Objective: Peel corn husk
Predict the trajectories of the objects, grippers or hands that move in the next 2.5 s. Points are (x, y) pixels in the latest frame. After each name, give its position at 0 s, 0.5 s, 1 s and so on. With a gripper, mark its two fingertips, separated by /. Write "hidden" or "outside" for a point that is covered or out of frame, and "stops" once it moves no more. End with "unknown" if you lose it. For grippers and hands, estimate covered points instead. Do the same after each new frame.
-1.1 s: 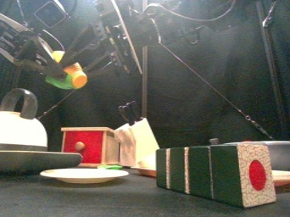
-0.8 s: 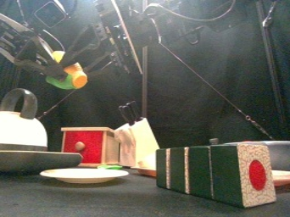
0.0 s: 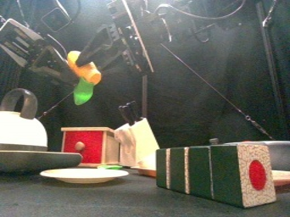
yellow toy corn cob: (84, 69) (102, 67) (108, 67) stops
green corn husk: (83, 92) (98, 87) (102, 86) (102, 86) (102, 87) (102, 89)
left gripper: (79, 80)/(76, 84) (85, 80)/(81, 83) (87, 83)/(83, 87) (88, 79)/(91, 87) (93, 77)/(96, 87) (101, 84)/(99, 88)
right gripper: (77, 64)/(94, 72) (97, 63)/(112, 71) (103, 62)/(118, 70) stops

